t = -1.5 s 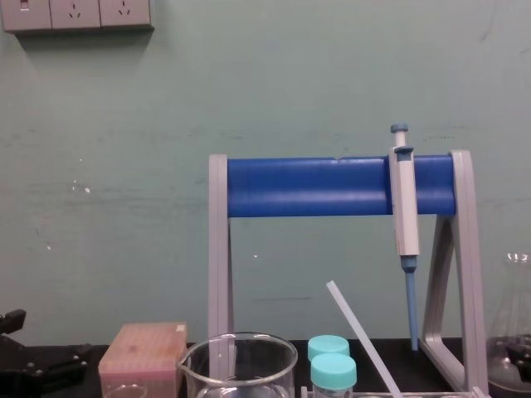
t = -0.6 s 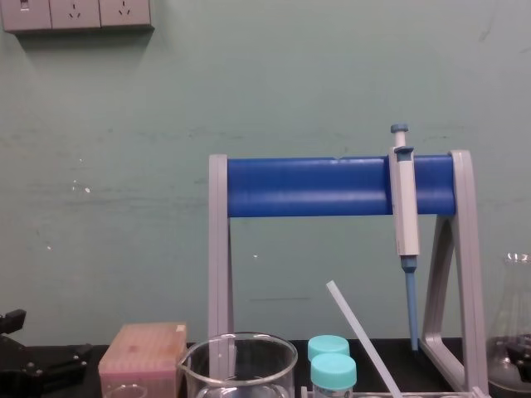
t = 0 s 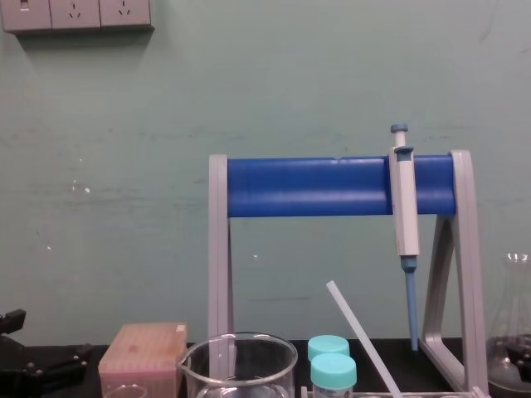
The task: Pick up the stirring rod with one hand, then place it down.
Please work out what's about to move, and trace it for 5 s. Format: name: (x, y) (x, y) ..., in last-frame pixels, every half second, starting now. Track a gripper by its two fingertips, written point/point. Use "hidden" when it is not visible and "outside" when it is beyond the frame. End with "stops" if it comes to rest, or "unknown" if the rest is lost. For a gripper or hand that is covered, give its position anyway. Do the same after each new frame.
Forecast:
white stirring rod: (391, 385) (391, 385) (391, 385) (391, 385) (391, 385) (391, 385) (391, 385) (390, 379) (390, 369) (401, 333) (434, 245)
right gripper: (523, 370)/(509, 352) (470, 348)/(478, 326) (417, 326)/(447, 301) (370, 316)/(413, 289) (332, 326)/(374, 298) (311, 330)/(348, 304) (317, 326)/(342, 308) (325, 315)/(340, 304) (334, 300)/(341, 295) (355, 259)/(361, 254) (400, 164)/(406, 160)

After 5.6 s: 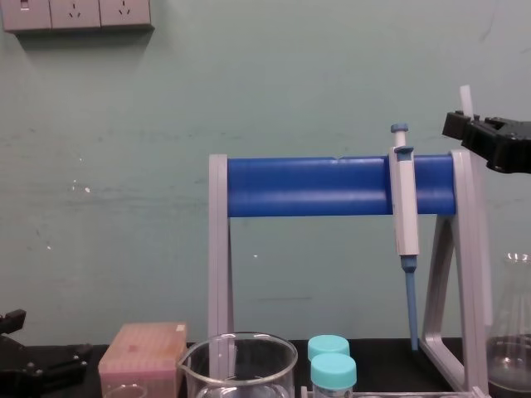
white stirring rod: (477, 206) (475, 211) (472, 213) (470, 216) (469, 219) (468, 222) (445, 245) (417, 276) (403, 301) (399, 329) (402, 357)
right gripper: (446, 125)/(455, 122) (443, 130)/(451, 127) (441, 132)/(449, 128) (438, 134)/(446, 131) (438, 137)/(446, 134) (436, 139)/(445, 136) (410, 161)/(418, 157) (378, 192)/(386, 188) (365, 220)/(371, 215) (356, 249)/(363, 244) (355, 280)/(362, 275)

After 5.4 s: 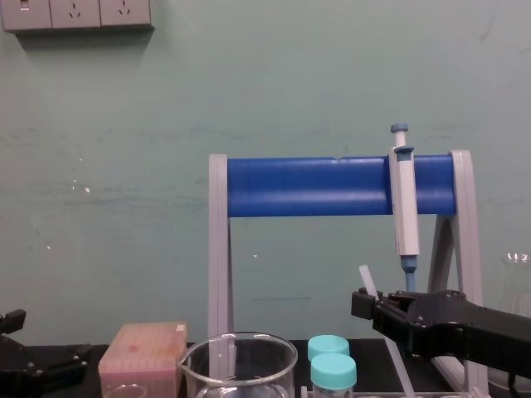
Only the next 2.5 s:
white stirring rod: (405, 380) (399, 382) (394, 384) stops
right gripper: (354, 305)/(361, 299) (347, 307)/(364, 296) (340, 310)/(367, 292) (371, 317)/(395, 299) (460, 334)/(460, 320) (506, 351)/(495, 339)

